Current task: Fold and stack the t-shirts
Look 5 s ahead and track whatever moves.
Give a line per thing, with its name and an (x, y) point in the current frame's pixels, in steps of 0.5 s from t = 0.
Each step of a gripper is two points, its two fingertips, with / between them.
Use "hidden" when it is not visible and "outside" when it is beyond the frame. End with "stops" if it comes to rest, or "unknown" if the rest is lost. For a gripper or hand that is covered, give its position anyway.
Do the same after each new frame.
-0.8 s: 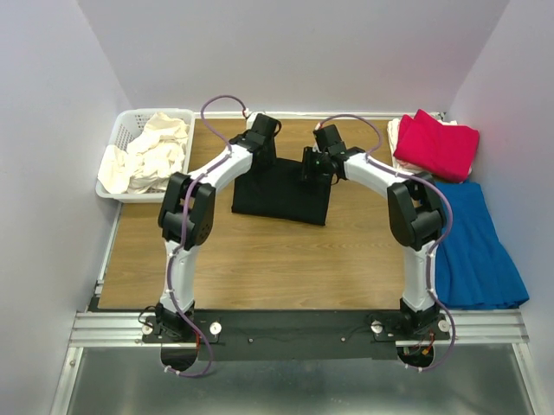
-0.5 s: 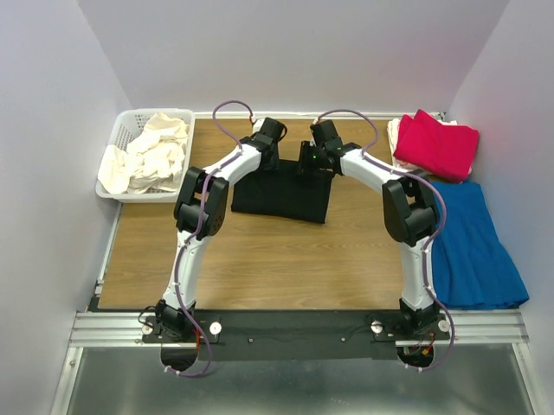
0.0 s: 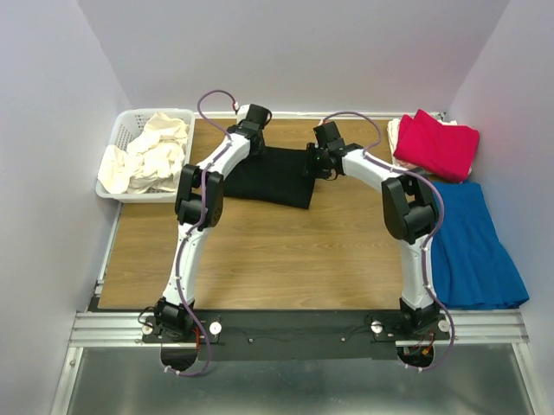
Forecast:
black folded t-shirt: (266, 175) (266, 174) (266, 174) (265, 174) (261, 173) (260, 174) (283, 168) (331, 150) (379, 133) (422, 123) (434, 129)
robot's left gripper: (238, 154)/(254, 151) (235, 132)/(252, 130) (217, 131)/(235, 127) (212, 128)/(231, 124) (205, 127)/(224, 123) (205, 130)/(224, 126) (205, 131)/(224, 128) (209, 131)/(227, 128) (212, 134)/(229, 131) (217, 136)/(234, 132) (221, 137)/(238, 134)
robot's right gripper: (302, 175)/(311, 176) (308, 178)/(317, 180) (305, 179)/(325, 184) (292, 173)/(308, 181) (285, 172)/(294, 178) (288, 181)/(288, 181) (321, 175)/(321, 175) (373, 137)/(373, 137) (405, 113)/(405, 113) (465, 117)/(465, 117) (467, 125)/(474, 129)

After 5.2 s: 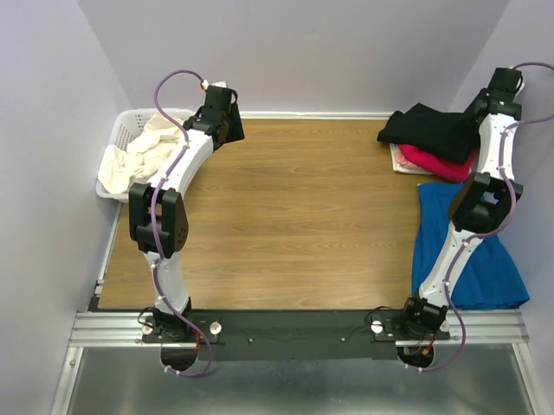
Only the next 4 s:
black folded t-shirt: (431, 131) (428, 136) (429, 136) (430, 138) (431, 145) (430, 146) (433, 146) (441, 145) (441, 145)
robot's left gripper: (222, 138)/(239, 134) (224, 138)/(241, 135) (227, 140)/(243, 137) (228, 148)/(244, 146) (231, 148)/(247, 146) (231, 148)/(247, 146) (231, 152)/(253, 150) (234, 146)/(260, 147) (241, 156)/(267, 158)
robot's right gripper: (464, 121)/(472, 126) (436, 98)/(445, 102) (429, 111)/(437, 115) (422, 155)/(427, 158) (435, 161)/(440, 164) (437, 136)/(445, 142) (412, 108)/(430, 117) (340, 144)/(365, 149) (308, 152)/(333, 152)

